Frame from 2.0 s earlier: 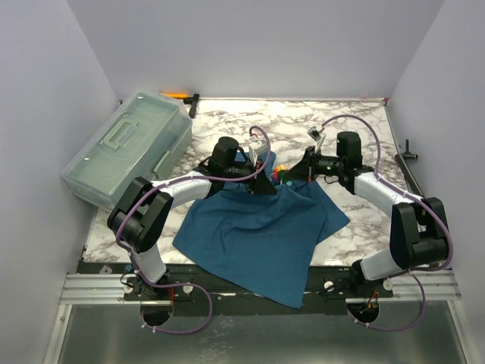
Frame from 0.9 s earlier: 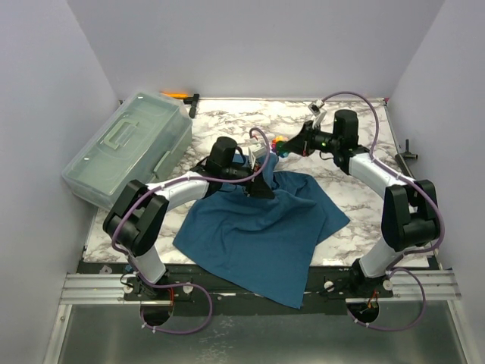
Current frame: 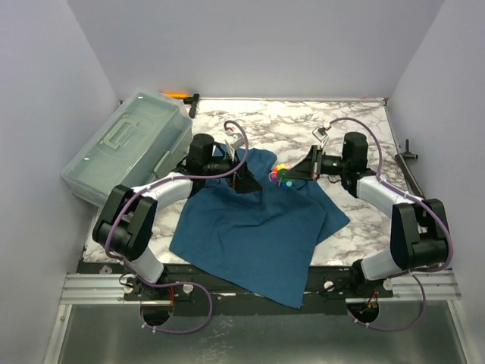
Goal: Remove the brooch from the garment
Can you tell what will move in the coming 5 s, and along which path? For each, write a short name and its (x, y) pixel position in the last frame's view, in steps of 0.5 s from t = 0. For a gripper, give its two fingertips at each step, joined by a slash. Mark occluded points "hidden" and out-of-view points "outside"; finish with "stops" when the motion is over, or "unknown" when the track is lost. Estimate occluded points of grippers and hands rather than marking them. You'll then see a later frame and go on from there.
robot's left gripper: (254, 176)/(262, 187) (270, 187)/(276, 198) (276, 188)/(281, 195) (279, 187)/(282, 190) (281, 185)/(281, 185) (281, 181)/(281, 181) (282, 183)/(282, 183) (282, 186)/(282, 186) (273, 187)/(277, 189) (269, 194)/(270, 195) (280, 200)/(281, 201)

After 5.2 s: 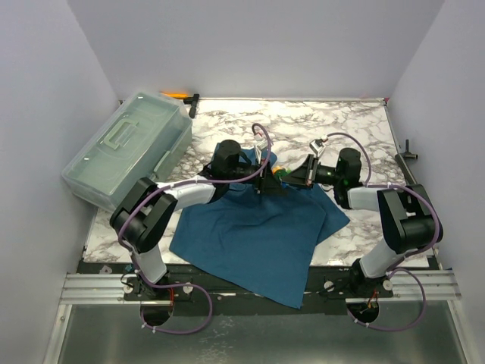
robot's left gripper: (286, 191)/(287, 192) (267, 165)/(272, 169) (255, 174)/(262, 181) (232, 169)/(242, 187) (242, 162)/(253, 176) (262, 186)/(270, 194) (272, 185)/(274, 187) (273, 183)/(273, 183) stops

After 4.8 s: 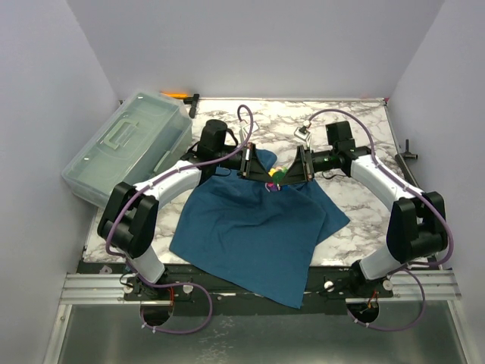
robot's left gripper: (273, 180)/(273, 180) (274, 181)/(274, 181) (272, 179)/(276, 180) (260, 175)/(272, 187) (265, 175)/(278, 188) (270, 177)/(278, 184) (271, 177)/(283, 190) (274, 177)/(280, 183) (271, 174)/(282, 185) (275, 178)/(281, 183) (268, 174)/(277, 179)

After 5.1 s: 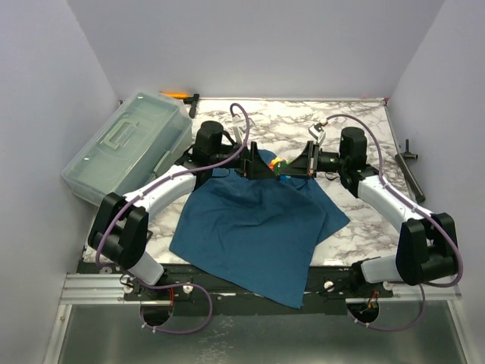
robot's left gripper: (268, 172)/(276, 176) (275, 165)/(282, 165) (278, 166)/(284, 166) (278, 165)/(282, 164) (279, 163)/(283, 162) (280, 162)/(283, 161) (280, 161)/(283, 161) (281, 162)/(284, 162) stops

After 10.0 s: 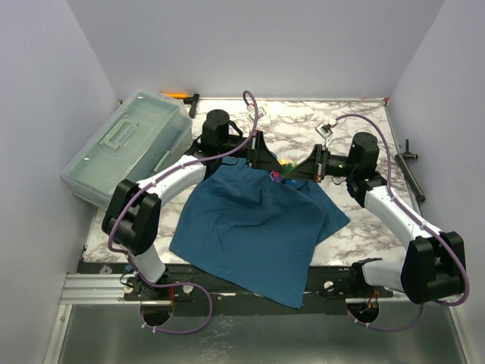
multicoloured flower brooch: (284, 171) (284, 171) (283, 168) (282, 169) (284, 170) (284, 170) (284, 170) (282, 168) (283, 168) (280, 171) (257, 176)
robot's left gripper: (283, 168)/(283, 169) (284, 169)/(285, 170) (283, 166)/(283, 166) (281, 167)/(281, 167) (284, 168)/(284, 168) (285, 168)/(285, 168) (284, 168)/(284, 168) (282, 166)/(282, 166) (283, 165)/(283, 165) (282, 166)/(282, 166) (252, 176)/(252, 176)
robot's right gripper: (285, 174)/(285, 174) (285, 175)/(285, 175) (287, 171)/(288, 170) (290, 166)/(294, 166) stops

